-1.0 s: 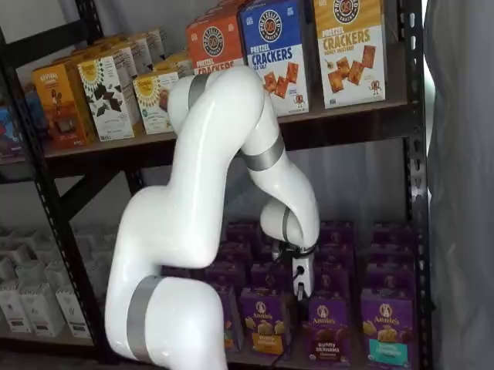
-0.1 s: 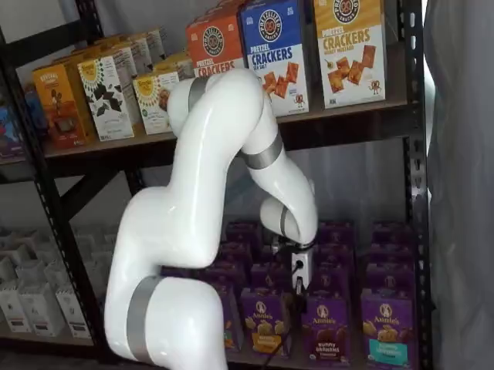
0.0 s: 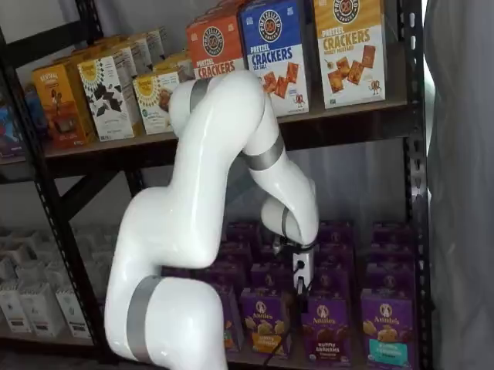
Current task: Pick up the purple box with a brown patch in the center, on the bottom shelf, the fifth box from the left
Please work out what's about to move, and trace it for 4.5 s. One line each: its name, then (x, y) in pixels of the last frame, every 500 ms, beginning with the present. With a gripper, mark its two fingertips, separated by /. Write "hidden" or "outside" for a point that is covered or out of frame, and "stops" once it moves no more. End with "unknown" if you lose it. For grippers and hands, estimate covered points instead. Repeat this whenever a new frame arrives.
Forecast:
purple chocolate Bunny Grahams box: (326, 329) (326, 329) (326, 329) (326, 329) (326, 329) (326, 329) (325, 329) (325, 329) (323, 331) (316, 338)
gripper: (303, 309)/(306, 283) (309, 310)/(313, 285) (314, 317)/(317, 293) (315, 320)/(318, 295) (316, 321)/(319, 298) (316, 319)/(317, 301) (315, 319)/(317, 305) (315, 317)/(316, 307) (313, 317)/(314, 308) (307, 320)/(309, 311)

